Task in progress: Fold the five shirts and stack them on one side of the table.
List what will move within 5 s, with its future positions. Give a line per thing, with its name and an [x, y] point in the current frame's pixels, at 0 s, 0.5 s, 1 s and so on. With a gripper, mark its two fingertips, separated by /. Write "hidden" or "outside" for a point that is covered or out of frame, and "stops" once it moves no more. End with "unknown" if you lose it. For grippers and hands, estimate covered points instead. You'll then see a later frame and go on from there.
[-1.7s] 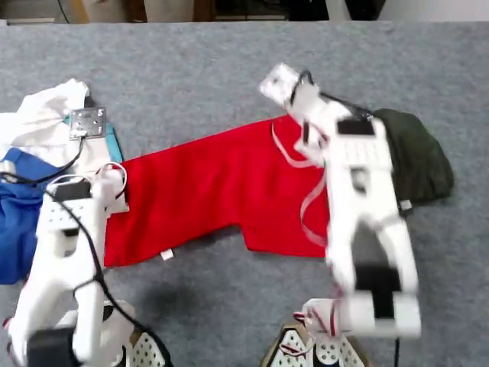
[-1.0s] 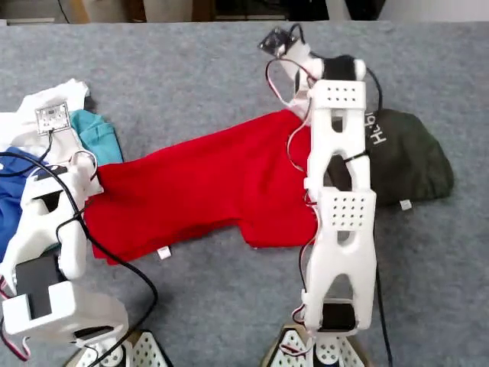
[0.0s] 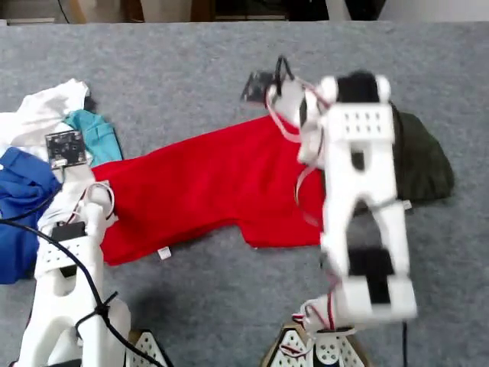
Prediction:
red shirt: [212, 185] [212, 185] [212, 185] [211, 185] [210, 185] [207, 185] [203, 184] stops
left gripper: [88, 183]/[103, 180] [82, 190]/[94, 186] [82, 193]/[90, 190] [83, 194]/[90, 191] [83, 194]/[90, 191] [83, 194]/[90, 191] [83, 194]/[90, 191] [83, 194]/[90, 191] [83, 194]/[90, 191] [83, 194]/[90, 191] [86, 193]/[95, 190]
right gripper: [289, 145]/[295, 133] [274, 216]/[277, 199] [266, 245]/[268, 230] [264, 240]/[266, 230] [262, 230]/[264, 224] [255, 207]/[256, 200] [245, 179]/[247, 173] [235, 154]/[238, 148] [235, 149]/[238, 142] [232, 162]/[234, 153] [215, 169]/[218, 151]

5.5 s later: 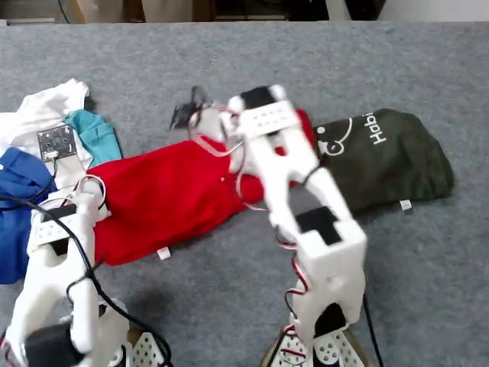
red shirt: [200, 183] [200, 183] [200, 183] [202, 182] [212, 177] [239, 164] [258, 160] [261, 158] [263, 158] [265, 157] [267, 156]
left gripper: [86, 193]/[95, 190] [76, 203]/[101, 199] [81, 219]/[106, 211] [97, 213]/[109, 207] [137, 181]/[143, 180] [204, 140]/[209, 142] [268, 129]/[273, 132] [265, 127]/[272, 128] [208, 112]/[219, 111] [154, 124]/[167, 123] [153, 128]/[165, 128]
right gripper: [224, 154]/[228, 138] [258, 141]/[265, 124] [262, 154]/[269, 135] [264, 153]/[272, 132] [287, 135]/[298, 114] [380, 106]/[397, 92] [457, 115]/[477, 106] [422, 121]/[440, 110] [324, 116]/[338, 104] [260, 130]/[270, 120] [285, 115]/[293, 109]

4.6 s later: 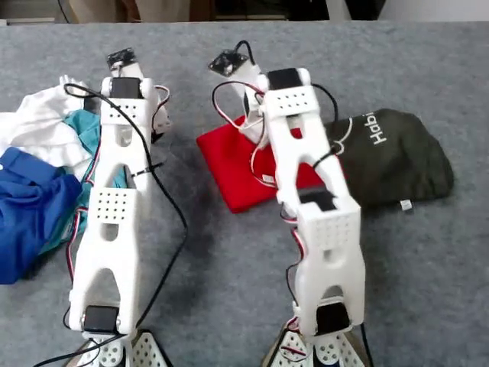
left gripper: [143, 128]/[157, 127] [155, 128]/[167, 128] stops
right gripper: [248, 133]/[258, 124] [294, 111]/[302, 105] [294, 100]/[302, 93] [261, 131]/[270, 124] [305, 137]/[313, 131] [344, 151]/[355, 144] [354, 145]/[371, 136] [331, 156]/[349, 148] [308, 166]/[326, 161] [296, 171]/[310, 167] [300, 167]/[307, 164]

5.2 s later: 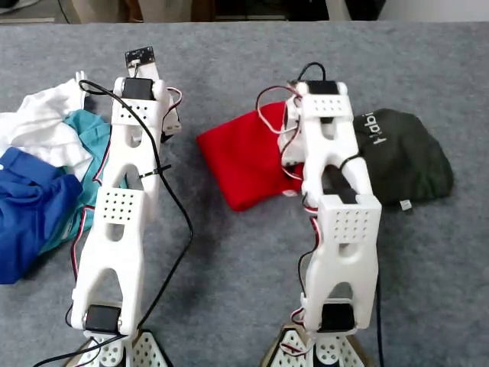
red shirt: [270, 152] [317, 135] [381, 145] [389, 151] stops
blue shirt: [29, 210] [29, 210] [29, 210] [29, 210] [29, 210] [29, 210] [29, 210] [29, 210] [40, 203] [135, 223] [135, 223]
teal shirt: [86, 177] [86, 177] [86, 177] [86, 177] [86, 177] [86, 177] [86, 177] [86, 177] [86, 177] [72, 176] [72, 176]
left gripper: [153, 128]/[165, 127] [151, 127]/[163, 126] [151, 127]/[163, 126] [150, 124]/[162, 123] [46, 88]/[60, 83] outside outside [8, 209]/[16, 214] [57, 172]/[65, 170] [215, 237]/[233, 246] [65, 151]/[92, 138]
right gripper: [301, 166]/[307, 163] [350, 135]/[356, 133] [426, 149]/[432, 148] [434, 154]/[441, 151] [428, 129]/[441, 124] [420, 158]/[432, 153] [405, 132]/[416, 126] [387, 110]/[399, 103] [384, 109]/[395, 102] [384, 109]/[395, 102] [289, 115]/[300, 108]

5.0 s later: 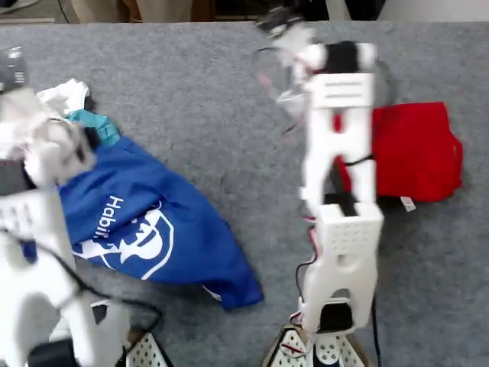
blue shirt: [135, 223] [135, 223] [135, 223] [135, 223] [135, 223] [135, 223] [135, 223] [135, 224] [135, 224] [129, 224] [116, 227]
left gripper: [65, 151]/[92, 138] [55, 143]/[78, 129] [62, 139]/[85, 126] [61, 141]/[84, 127] [56, 143]/[79, 128] [67, 152]/[88, 136] [70, 156]/[87, 145] [68, 158]/[80, 151] [66, 159]/[74, 155] [64, 161]/[71, 157] outside
right gripper: [289, 115]/[300, 108] [259, 135]/[269, 126] [248, 142]/[258, 132] [248, 141]/[258, 131] [248, 141]/[258, 131] [248, 141]/[258, 131] [248, 141]/[258, 131] [248, 141]/[258, 131] [248, 140]/[258, 131] [234, 140]/[244, 131] [193, 148]/[201, 137]

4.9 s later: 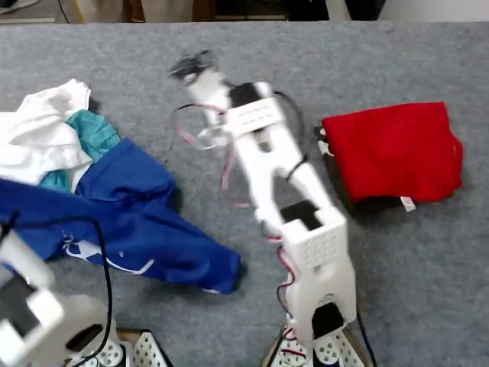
blue shirt: [117, 222] [115, 245] [115, 247] [105, 257] [103, 260] [103, 260] [103, 260] [105, 254] [106, 248] [117, 216] [160, 174]
right gripper: [206, 141]/[215, 130] [140, 178]/[146, 166] [151, 155]/[158, 143] [165, 189]/[170, 171] [149, 214]/[155, 195] [127, 232]/[133, 214] [136, 242]/[140, 233] [132, 220]/[136, 211] [128, 197]/[132, 189] [169, 145]/[175, 136] [303, 89]/[309, 79]

